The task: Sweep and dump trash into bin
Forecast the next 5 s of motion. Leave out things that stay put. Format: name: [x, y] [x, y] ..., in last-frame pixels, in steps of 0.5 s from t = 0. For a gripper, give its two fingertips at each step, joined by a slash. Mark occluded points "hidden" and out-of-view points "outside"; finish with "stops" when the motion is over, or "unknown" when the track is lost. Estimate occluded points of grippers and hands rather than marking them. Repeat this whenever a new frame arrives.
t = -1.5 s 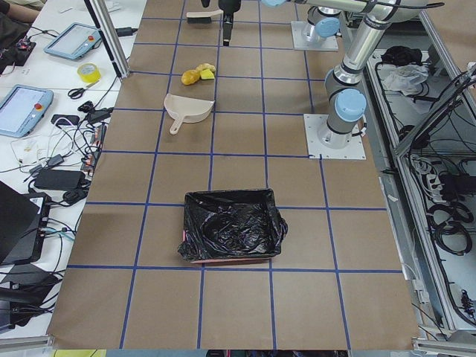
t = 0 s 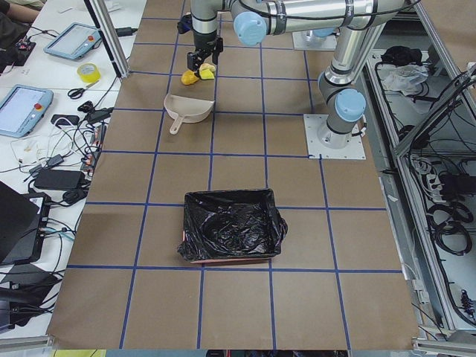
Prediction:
hand brush with black bristles: hidden hidden [203, 16] [203, 16] [203, 16] [203, 15] [204, 14] [207, 16] [214, 28] [222, 41] [223, 52]
robot's left gripper: [198, 76]/[214, 64] [184, 97]/[206, 94] [171, 116]/[192, 119] [167, 122]/[187, 124] [167, 128]/[186, 129] [170, 129]/[185, 130] [173, 129]/[181, 129] [174, 128]/[181, 128] [175, 125]/[182, 125] stops
robot's right gripper: outside outside [226, 10]/[223, 2] [226, 16]/[223, 8] [227, 16]/[225, 11] [226, 15]/[226, 12] [227, 11]/[227, 9] [230, 15]/[230, 12] [236, 33]/[237, 29] [246, 48]/[247, 44] [246, 59]/[248, 56]

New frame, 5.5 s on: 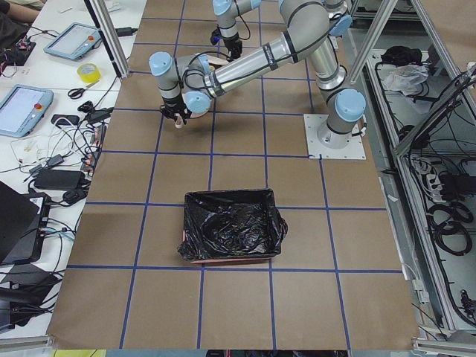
hand brush with black bristles: [219, 62] hidden hidden hidden [208, 88] [211, 87] [208, 81] [196, 70] [184, 60] [167, 65] [168, 74]
robot's right gripper: [237, 69]/[239, 65] [234, 72]/[236, 68] [229, 76]/[230, 73] [227, 84]/[228, 80] [230, 95]/[231, 92] [236, 99]/[237, 96] [239, 85]/[239, 82] [225, 65]/[226, 62] [210, 58]/[210, 55] [195, 61]/[194, 58] [193, 70]/[192, 67]

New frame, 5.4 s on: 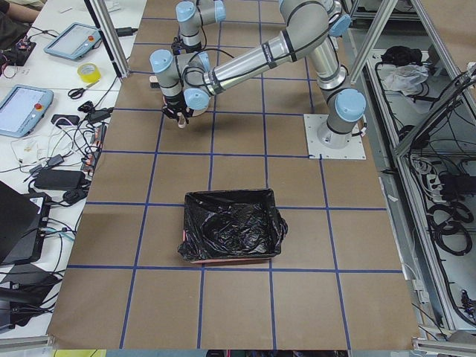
beige dustpan: [184, 103] [184, 103] [184, 103] [184, 101] [187, 106] [192, 118] [198, 130] [212, 160] [227, 191] [238, 219] [230, 235]
hand brush with black bristles: [170, 80] hidden hidden hidden [181, 43] [189, 28] [197, 13] [199, 14] [201, 15] stops
orange-brown potato: hidden hidden hidden hidden hidden hidden hidden hidden hidden [231, 196] [229, 210]
pale croissant: hidden hidden hidden hidden hidden hidden [196, 127] [207, 158] [219, 191] [227, 219] [218, 229]
yellow sponge piece: hidden hidden hidden hidden hidden hidden [207, 131] [221, 162] [235, 196] [245, 226] [238, 243]
robot's left gripper: [180, 124]/[187, 123] [180, 124]/[187, 123] [180, 123]/[187, 122] [180, 122]/[187, 121] [179, 119]/[187, 119] [180, 128]/[187, 128] [184, 153]/[192, 153] [196, 185]/[204, 187] [206, 217]/[215, 221] [195, 244]/[204, 251] [184, 252]/[192, 260]
robot's right gripper: [199, 78]/[198, 75] [207, 83]/[207, 80] [210, 82]/[210, 79] [202, 61]/[202, 58] [208, 34]/[209, 32] [221, 11]/[221, 8] [220, 10]/[220, 8] [222, 12]/[222, 10] [224, 13]/[224, 11] stops

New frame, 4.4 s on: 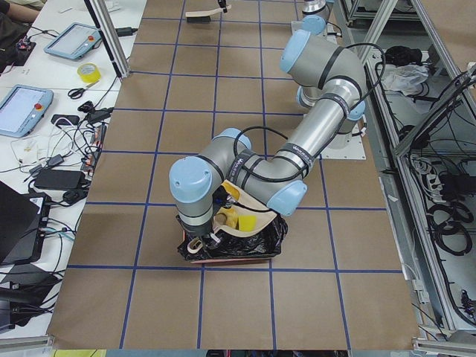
beige dustpan: [239, 216] [232, 232] [230, 236] [233, 235] [235, 233] [235, 228] [234, 223] [224, 199] [203, 153] [189, 118] [181, 98]
orange-brown potato: [231, 193] [229, 207] [234, 212] [244, 212] [253, 213] [256, 216] [258, 219] stops
pale croissant: [228, 217] [220, 227] [221, 226] [230, 217] [238, 209] [242, 210] [245, 213] [246, 215] stops
yellow sponge piece: [247, 222] [239, 240] [240, 241] [246, 233] [251, 225] [251, 229] [249, 235] stops
robot's left gripper: [197, 240]/[206, 247] [186, 252]/[194, 260] [180, 249]/[187, 257] [182, 245]/[189, 253] [191, 235]/[198, 243] [195, 226]/[202, 233] [196, 219]/[203, 227] [181, 196]/[188, 204] [161, 148]/[169, 154] [158, 114]/[166, 118] [161, 115]/[169, 116]
robot's right gripper: [225, 14]/[225, 12] [225, 16]/[226, 13] [226, 17]/[226, 14] [225, 16]/[226, 11] [223, 2]/outside outside outside outside outside stops

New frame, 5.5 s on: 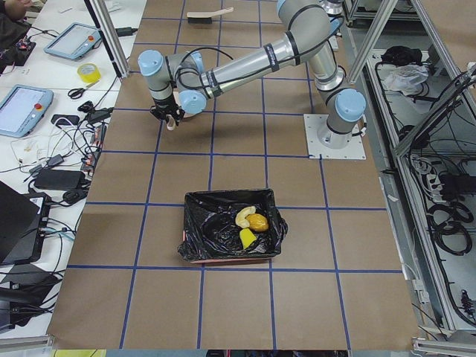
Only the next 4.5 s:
robot's left gripper: [170, 125]/[177, 125] [174, 127]/[181, 126] [177, 127]/[184, 127] [178, 129]/[185, 128] [172, 120]/[188, 119] [180, 84]/[196, 81] [204, 61]/[220, 54] [221, 54]/[233, 40] [217, 54]/[224, 39] [220, 56]/[225, 41]

